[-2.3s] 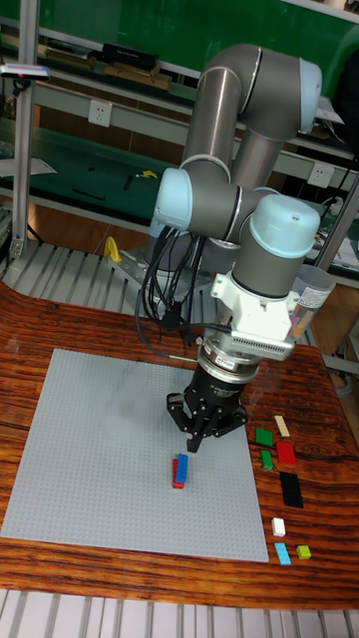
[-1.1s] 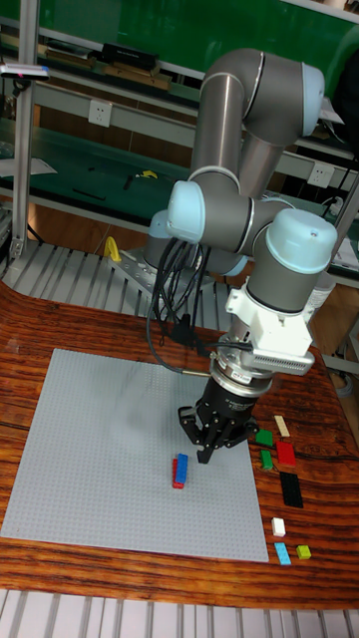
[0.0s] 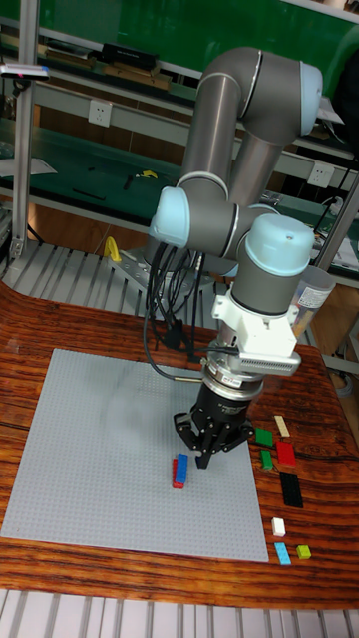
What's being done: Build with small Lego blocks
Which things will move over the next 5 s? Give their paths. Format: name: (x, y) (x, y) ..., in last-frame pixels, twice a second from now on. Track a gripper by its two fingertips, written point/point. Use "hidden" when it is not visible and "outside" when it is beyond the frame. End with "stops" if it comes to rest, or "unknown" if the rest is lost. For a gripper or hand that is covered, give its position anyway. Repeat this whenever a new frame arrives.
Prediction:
black two-finger gripper: (200, 466)/(204, 467) (201, 460)/(205, 461) (196, 460)/(200, 461) (192, 460)/(196, 460) (190, 459)/(194, 460) (192, 457)/(196, 458) (195, 453)/(199, 454) (199, 447)/(203, 447) (194, 444)/(198, 444) (190, 441)/(194, 442) (184, 439)/(188, 439)

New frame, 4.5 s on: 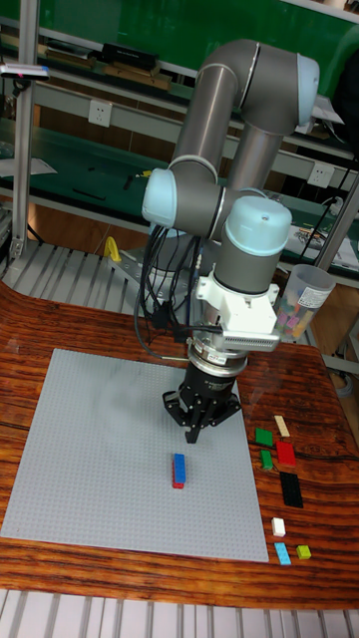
black two-finger gripper: (190, 441)/(194, 442) (184, 439)/(188, 439) (180, 437)/(184, 437) (178, 440)/(181, 441) (176, 443)/(179, 444) (176, 444)/(179, 444) (176, 444)/(179, 445) (176, 445)/(179, 445) (178, 450)/(182, 451) stops

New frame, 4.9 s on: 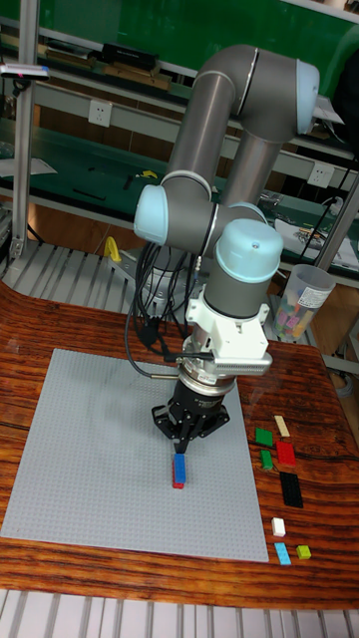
black two-finger gripper: (178, 452)/(182, 453) (180, 450)/(184, 451) (181, 448)/(185, 449) (182, 446)/(186, 446) (188, 449)/(192, 450) (194, 452)/(197, 453) (198, 459)/(202, 459) (201, 470)/(205, 470) (204, 478)/(208, 478) (204, 479)/(208, 479) (201, 478)/(205, 478)

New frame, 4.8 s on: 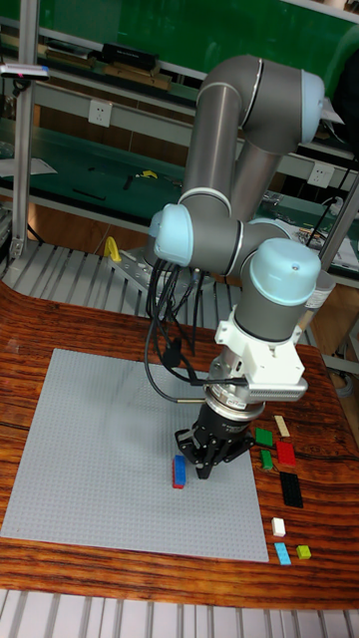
black two-finger gripper: (201, 478)/(205, 478) (200, 479)/(204, 479) (198, 481)/(202, 481) (196, 482)/(200, 483) (194, 482)/(198, 483) (191, 483)/(196, 483) (191, 483)/(195, 484) (190, 484)/(194, 485) (191, 483)/(195, 484) (193, 479)/(197, 480) (193, 476)/(197, 476)

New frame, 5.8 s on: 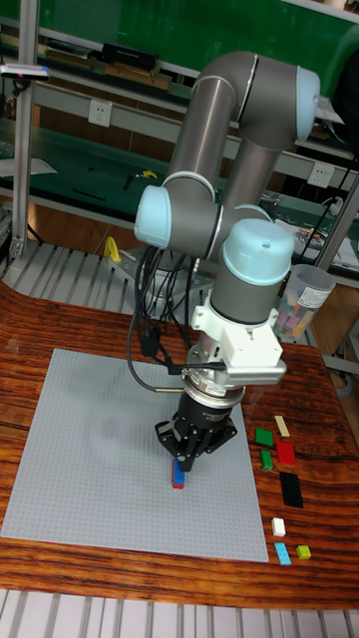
black two-finger gripper: (184, 470)/(188, 470) (180, 472)/(184, 472) (177, 473)/(181, 473) (175, 473)/(179, 474) (173, 473)/(177, 474) (171, 474)/(175, 475) (168, 475)/(173, 475) (166, 476)/(171, 476) (166, 477)/(171, 478) (166, 479)/(171, 480) (166, 482)/(171, 482)

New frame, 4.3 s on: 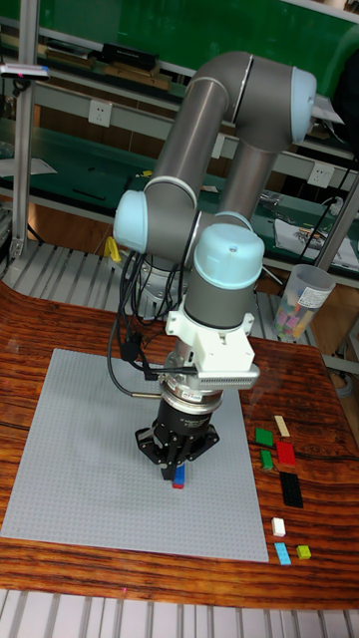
black two-finger gripper: (166, 478)/(171, 479) (166, 481)/(171, 481) (167, 483)/(171, 483) (167, 482)/(172, 483) (168, 482)/(172, 483) (167, 481)/(172, 482) (168, 477)/(172, 478) (169, 471)/(173, 471) (170, 467)/(174, 467) (171, 467)/(175, 468) (173, 469)/(177, 469)

